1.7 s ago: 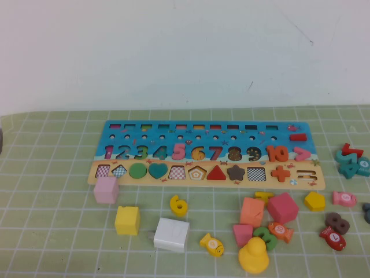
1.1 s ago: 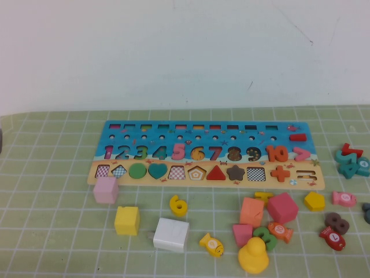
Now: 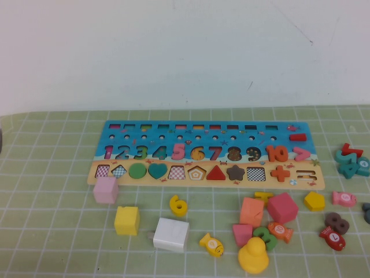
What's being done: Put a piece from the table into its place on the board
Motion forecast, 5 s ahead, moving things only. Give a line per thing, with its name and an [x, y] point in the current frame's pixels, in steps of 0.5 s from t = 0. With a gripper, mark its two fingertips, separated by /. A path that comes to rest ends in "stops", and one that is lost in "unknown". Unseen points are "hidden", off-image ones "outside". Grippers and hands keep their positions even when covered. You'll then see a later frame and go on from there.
robot's left gripper: outside outside outside [30, 173]/[30, 173] [151, 184]/[151, 184] [158, 190]/[182, 199] [169, 200]/[189, 210] [168, 196]/[181, 207] [181, 131]/[192, 144] [198, 131]/[207, 144] [199, 141]/[205, 155]

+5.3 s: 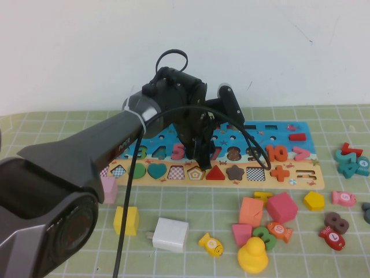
robot's left gripper: [198, 142]/[203, 156] [198, 143]/[202, 158] [198, 143]/[203, 157] [196, 141]/[202, 156] [196, 132]/[205, 150] [192, 82]/[192, 82] outside outside [73, 214]/[73, 214] [39, 253]/[39, 254] outside

